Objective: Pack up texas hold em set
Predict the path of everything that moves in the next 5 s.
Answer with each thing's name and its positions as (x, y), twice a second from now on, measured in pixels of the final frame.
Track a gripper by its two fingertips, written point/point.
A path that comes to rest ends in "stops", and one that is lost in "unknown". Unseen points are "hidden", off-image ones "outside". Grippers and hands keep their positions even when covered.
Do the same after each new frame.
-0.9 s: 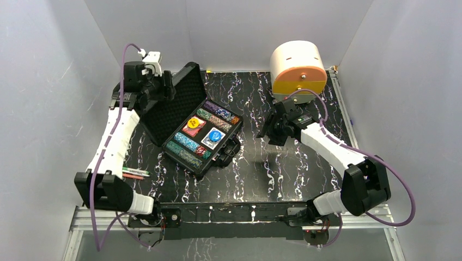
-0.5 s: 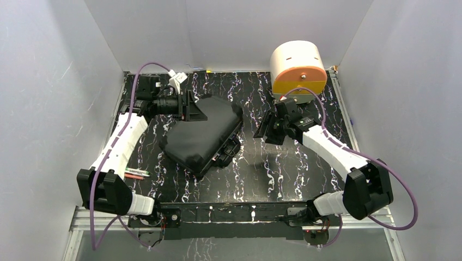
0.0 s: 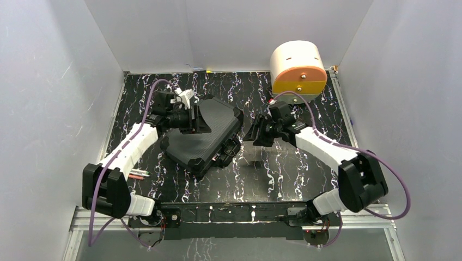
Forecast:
robot's left gripper: (203, 131)/(211, 130) (201, 137)/(206, 137) (203, 134)/(208, 135) (204, 134)/(209, 134) (204, 134)/(209, 134) (204, 134)/(209, 134) (198, 129)/(211, 130) (174, 113)/(192, 111) (177, 129)/(192, 125) stops
robot's right gripper: (243, 139)/(253, 143) (226, 149)/(237, 155) (219, 143)/(230, 149) (217, 142)/(225, 147) (217, 142)/(224, 147) (216, 141)/(221, 145) (222, 132)/(230, 137) (231, 145)/(236, 147) (226, 148)/(230, 149) (228, 150)/(229, 150) (226, 151)/(226, 151)

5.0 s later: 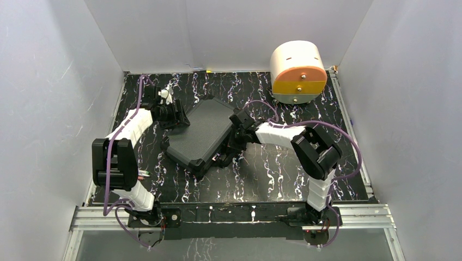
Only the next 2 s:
robot's left gripper: (179, 127)/(190, 124) (178, 125)/(189, 122) (155, 102)/(175, 97) (121, 109)/(146, 101) unknown
robot's right gripper: (226, 151)/(227, 151) (227, 148)/(229, 149) (257, 123)/(275, 128) (317, 109)/(340, 119) unknown

